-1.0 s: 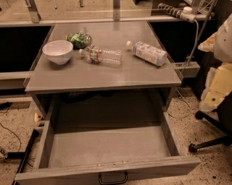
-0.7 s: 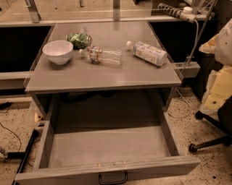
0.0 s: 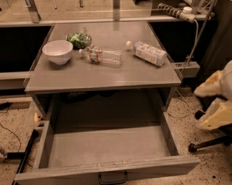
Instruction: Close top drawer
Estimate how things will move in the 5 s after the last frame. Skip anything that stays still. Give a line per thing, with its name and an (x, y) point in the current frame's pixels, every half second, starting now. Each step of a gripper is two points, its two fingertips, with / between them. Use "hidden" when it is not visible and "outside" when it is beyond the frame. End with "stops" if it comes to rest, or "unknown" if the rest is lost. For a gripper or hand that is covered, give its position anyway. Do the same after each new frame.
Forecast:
gray drawer with black handle: (108, 137) (108, 137) (108, 137) (108, 137) (108, 137) (108, 137) (108, 137) (108, 137) (108, 137) (107, 129) (107, 121)
robot gripper with yellow fingers: (195, 93)/(198, 125) (188, 124)/(191, 134) (187, 126)/(189, 132) (177, 147)/(179, 154) (165, 171)/(166, 176) (158, 178)/(159, 182) (152, 175)/(153, 181) (152, 175)/(154, 181) (152, 175)/(154, 181) (150, 158)/(151, 183) (147, 142)/(149, 184)

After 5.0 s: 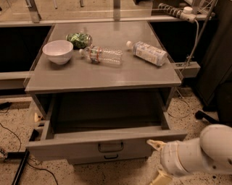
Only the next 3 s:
gray drawer with black handle: (107, 121) (106, 116) (106, 111) (105, 108) (105, 106) (105, 104) (104, 102)
robot gripper with yellow fingers: (147, 142)/(149, 184) (143, 133)/(144, 157) (139, 125)/(138, 129) (139, 124)/(138, 128) (140, 119)/(139, 132) (142, 112)/(141, 140) (144, 106)/(142, 147)

